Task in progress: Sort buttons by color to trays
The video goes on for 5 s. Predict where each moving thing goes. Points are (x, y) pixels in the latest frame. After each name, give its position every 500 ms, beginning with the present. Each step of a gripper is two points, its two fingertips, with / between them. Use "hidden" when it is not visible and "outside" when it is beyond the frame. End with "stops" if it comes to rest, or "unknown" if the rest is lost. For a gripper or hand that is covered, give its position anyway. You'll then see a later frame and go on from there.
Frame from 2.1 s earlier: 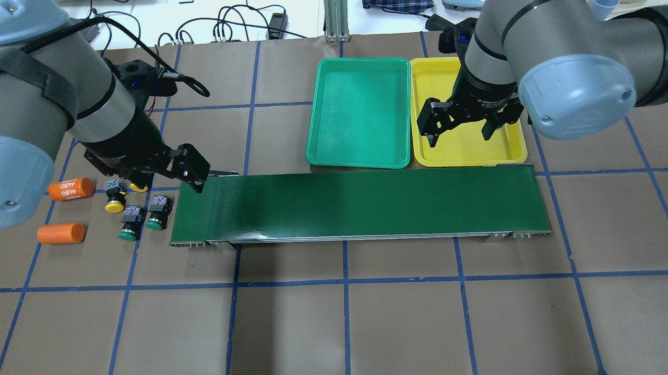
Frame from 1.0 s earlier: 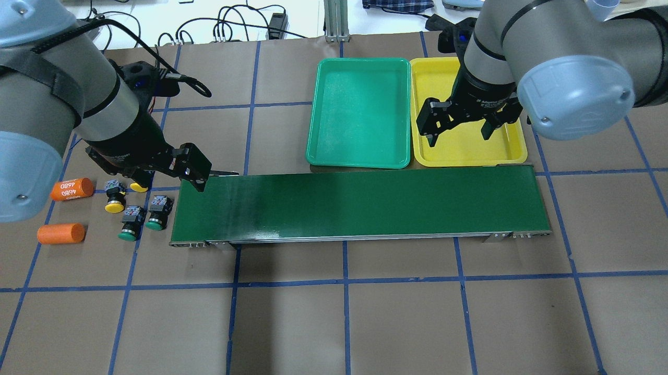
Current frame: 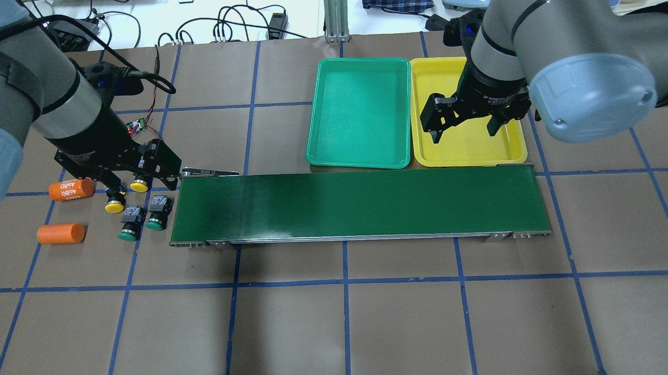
robot's left gripper: (121, 185)/(173, 184) (103, 174)/(153, 173) (50, 159)/(96, 158) (45, 152)/(87, 152) (43, 160)/(81, 160) (47, 160)/(83, 160) (45, 171)/(80, 169) (46, 173)/(81, 170) (50, 177)/(84, 172) stops
robot's right gripper: (437, 137)/(489, 131) (451, 129)/(505, 121) (438, 128)/(492, 122) (431, 128)/(483, 124) (431, 130)/(484, 125) (440, 127)/(494, 121) (445, 120)/(500, 112) (446, 117)/(501, 110) (446, 122)/(500, 115) (442, 127)/(495, 119) (441, 126)/(494, 118)

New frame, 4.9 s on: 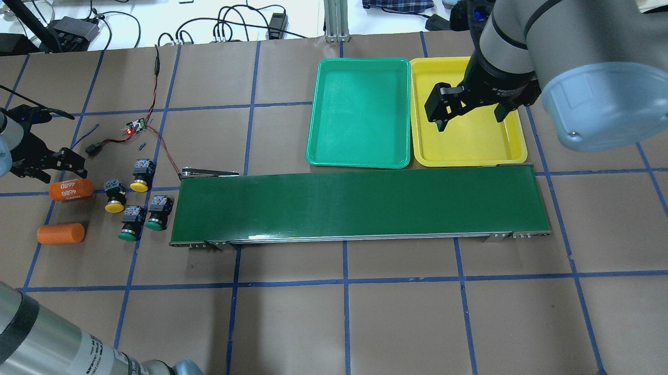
orange cylinder with white text: (71, 190) (71, 190) (71, 189) (69, 187) (70, 158) (115, 145) (169, 162) (192, 184) (201, 192) (209, 196) (217, 198)
robot's left gripper: (51, 180)/(85, 176) (54, 183)/(88, 178) (57, 188)/(90, 183) (59, 189)/(89, 184) (47, 160)/(80, 157) (99, 132)/(134, 134) (164, 165)/(199, 166) (179, 183)/(213, 185) (184, 190)/(218, 192) (182, 184)/(219, 185) (119, 158)/(159, 162)
robot's right gripper: (441, 126)/(494, 118) (440, 122)/(493, 115) (440, 119)/(493, 111) (440, 119)/(493, 111) (442, 118)/(495, 110) (441, 105)/(495, 96) (442, 97)/(495, 89) (444, 90)/(498, 81) (442, 92)/(496, 84) (441, 94)/(495, 86) (439, 99)/(492, 91)

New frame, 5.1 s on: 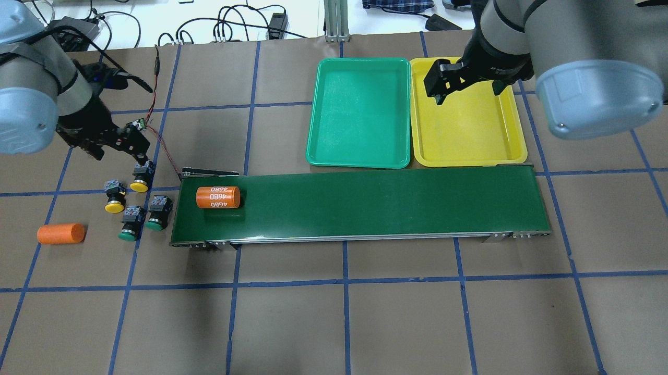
orange cylinder with white text: (218, 198) (226, 198) (233, 198) (241, 197) (249, 197) (257, 197) (262, 197) (272, 196) (280, 196) (288, 196) (295, 196)
plain orange cylinder: (61, 233) (61, 233) (61, 233) (61, 233) (61, 233) (61, 233) (61, 233) (61, 234) (53, 225) (68, 172) (118, 160)
robot's left gripper: (104, 158)/(143, 163) (36, 186)/(72, 190) (33, 211)/(66, 212) (36, 219)/(68, 218) (41, 223)/(73, 222) (43, 225)/(75, 224) (46, 227)/(77, 226) (50, 231)/(80, 229) (41, 220)/(71, 219) (56, 162)/(88, 164) (123, 159)/(157, 158)

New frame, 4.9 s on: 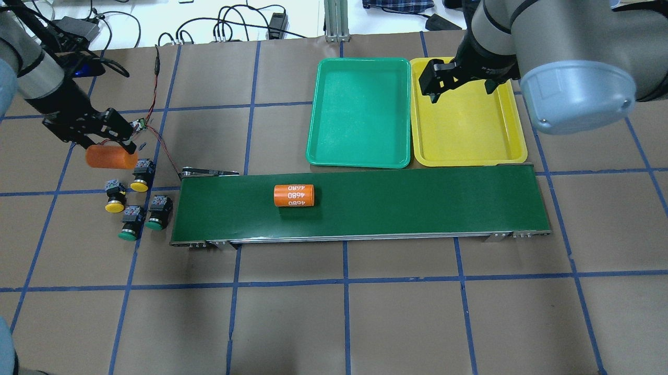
orange cylinder with white text: (294, 196) (302, 196) (310, 195) (317, 195) (324, 195) (333, 195) (339, 195) (346, 195) (356, 194) (362, 194) (371, 194)
plain orange cylinder: (112, 157) (166, 179) (191, 191) (198, 198) (206, 201) (216, 201) (223, 201) (229, 200) (238, 200) (244, 200) (253, 200)
robot's left gripper: (114, 157)/(149, 155) (165, 179)/(200, 176) (184, 191)/(218, 189) (186, 197)/(220, 194) (180, 186)/(217, 183) (129, 161)/(169, 159) (69, 162)/(106, 162) (75, 178)/(106, 177) (87, 187)/(116, 184) (97, 195)/(125, 192) (106, 193)/(121, 191)

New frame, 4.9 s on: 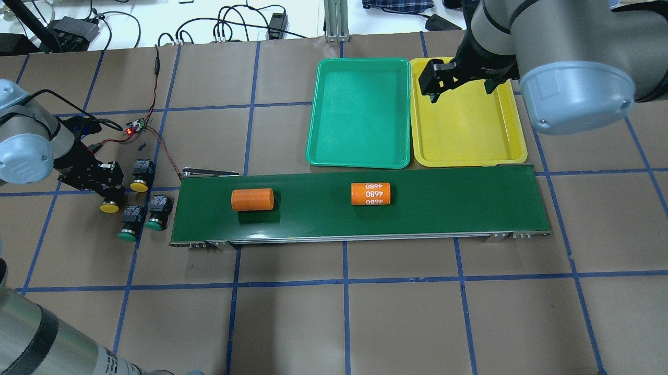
orange cylinder with white text: (371, 194) (378, 193) (386, 193) (393, 193) (400, 193) (407, 192) (414, 192) (422, 192) (429, 191) (435, 191) (443, 191)
plain orange cylinder: (253, 200) (260, 199) (267, 199) (274, 199) (281, 199) (288, 199) (294, 199) (302, 198) (309, 198) (315, 199) (323, 199)
yellow push button: (112, 196) (100, 161) (137, 150) (176, 177) (190, 192) (201, 194) (208, 193) (216, 193) (223, 193) (229, 193) (236, 193)
robot's left gripper: (107, 195)/(122, 193) (97, 162)/(113, 161) (136, 146)/(154, 147) (175, 175)/(192, 176) (189, 190)/(205, 191) (182, 186)/(211, 186) (144, 147)/(181, 146) (110, 138)/(146, 140) (117, 150)/(149, 154) (126, 161)/(156, 164) (138, 168)/(154, 169)

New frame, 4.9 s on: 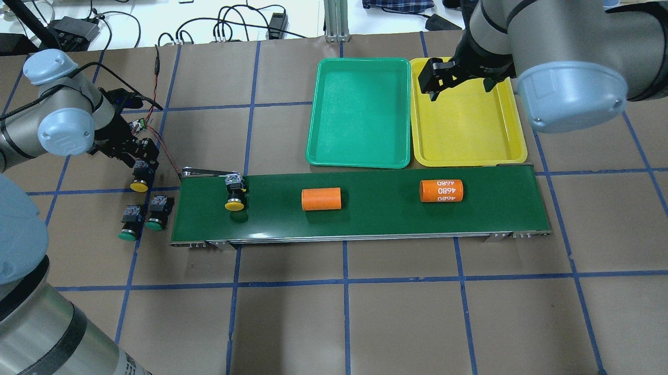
orange cylinder with white text: (441, 191) (451, 191) (459, 190) (465, 190) (474, 189) (484, 189) (492, 189) (500, 188) (508, 188) (515, 188) (523, 187)
plain orange cylinder: (322, 199) (331, 199) (338, 198) (344, 199) (354, 198) (364, 198) (371, 198) (379, 197) (386, 197) (394, 197) (402, 196)
yellow push button: (235, 193) (244, 192) (252, 192) (258, 192) (266, 192) (275, 191) (283, 191) (290, 191) (298, 190) (305, 190) (313, 190)
yellow push button: (141, 175) (131, 164) (138, 153) (160, 156) (177, 182) (191, 190) (201, 191) (209, 191) (216, 190) (224, 190) (232, 190)
robot's left gripper: (136, 167)/(155, 169) (133, 159)/(146, 161) (130, 141)/(146, 142) (163, 154)/(180, 154) (175, 176)/(191, 176) (186, 181)/(202, 181) (173, 179)/(208, 179) (127, 154)/(166, 155) (98, 170)/(133, 173) (103, 196)/(131, 198) (114, 208)/(139, 209)
robot's right gripper: (433, 96)/(483, 88) (433, 96)/(483, 88) (423, 100)/(472, 94) (439, 101)/(491, 93) (449, 98)/(503, 86) (436, 124)/(488, 113) (421, 148)/(471, 139) (407, 154)/(455, 146) (403, 162)/(449, 155) (407, 151)/(453, 142) (409, 149)/(456, 140)

